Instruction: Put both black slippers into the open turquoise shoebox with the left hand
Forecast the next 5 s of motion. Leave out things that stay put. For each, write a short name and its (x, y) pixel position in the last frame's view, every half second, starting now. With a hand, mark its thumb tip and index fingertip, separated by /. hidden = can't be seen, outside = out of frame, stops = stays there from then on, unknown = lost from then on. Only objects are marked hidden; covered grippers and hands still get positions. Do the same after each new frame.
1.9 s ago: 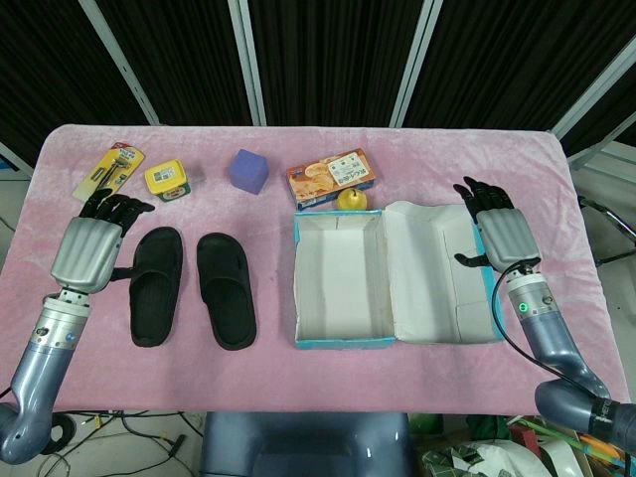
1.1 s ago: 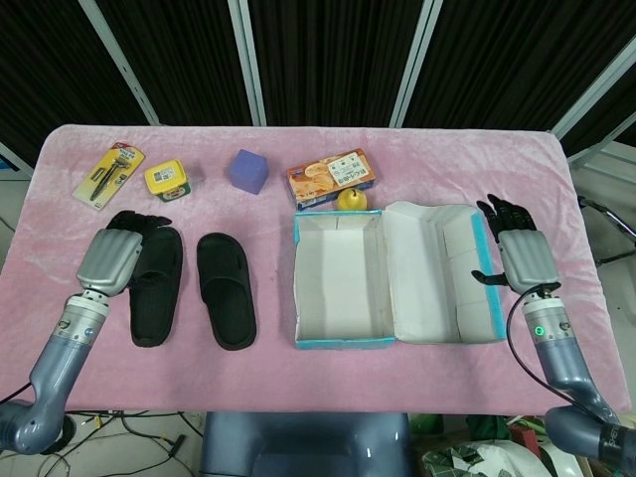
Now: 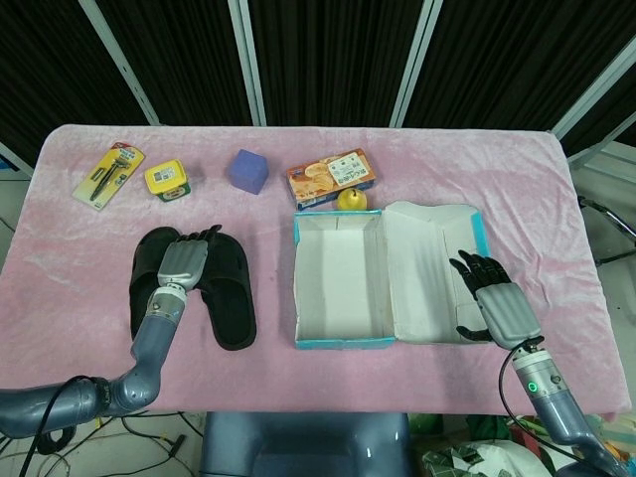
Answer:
black slipper: (227, 290) (228, 291) (236, 295) (245, 286) (269, 255) (344, 251) (375, 263) (372, 266) (376, 277) stops
left hand: (214, 288)/(221, 228) (219, 289)/(225, 232) (227, 284)/(233, 241) (233, 274)/(236, 232) (252, 251)/(255, 203) (332, 242)/(334, 197) (367, 254)/(369, 209) (369, 265)/(373, 212) (371, 279)/(381, 224) (367, 283)/(385, 224) (368, 289)/(385, 223)
right hand: (457, 328)/(450, 260) (455, 333)/(446, 266) (459, 331)/(453, 265) (462, 325)/(461, 257) stops

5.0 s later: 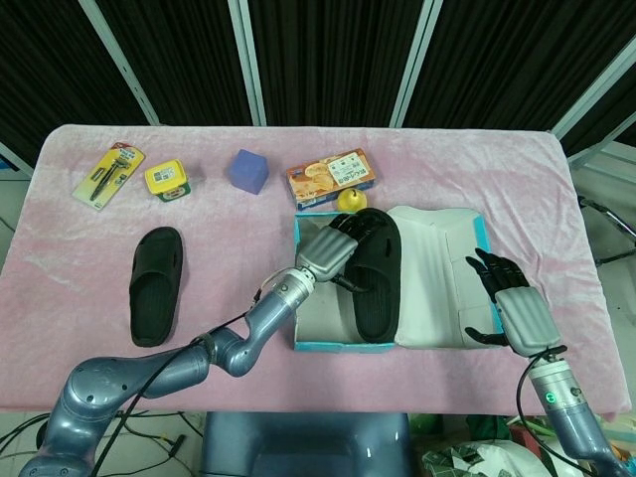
left hand: (368, 289)/(385, 223) (377, 282)/(380, 223) (379, 273)/(378, 221) (388, 286)/(386, 237) (387, 295)/(381, 246) (383, 297)/(380, 246) (368, 292)/(367, 233) (289, 287)/(294, 217) (196, 284)/(195, 231) (163, 282)/(159, 229) (171, 278)/(175, 222)

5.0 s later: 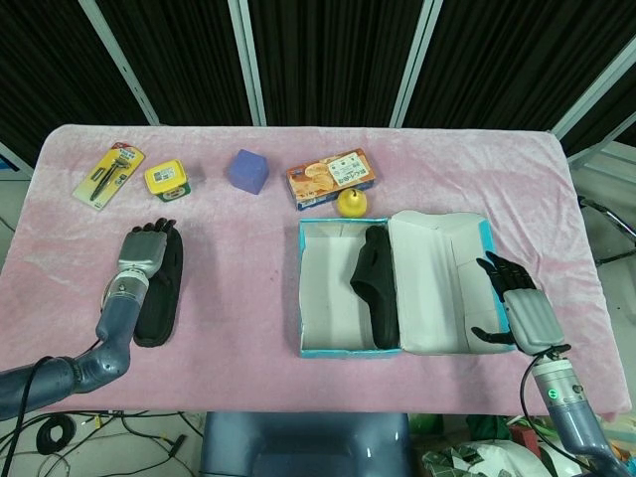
black slipper: (156, 285) (158, 286) (161, 297) (206, 272) (268, 256) (327, 259) (349, 275) (350, 288) (332, 288) (336, 286) (338, 286)
left hand: (171, 278)/(175, 222) (167, 280)/(179, 229) (166, 284)/(171, 236) (201, 265)/(201, 215) (256, 253)/(255, 200) (315, 257)/(317, 203) (339, 269)/(342, 219) (338, 282)/(345, 234) (324, 285)/(335, 236) (333, 291)/(342, 228) (331, 287)/(333, 225)

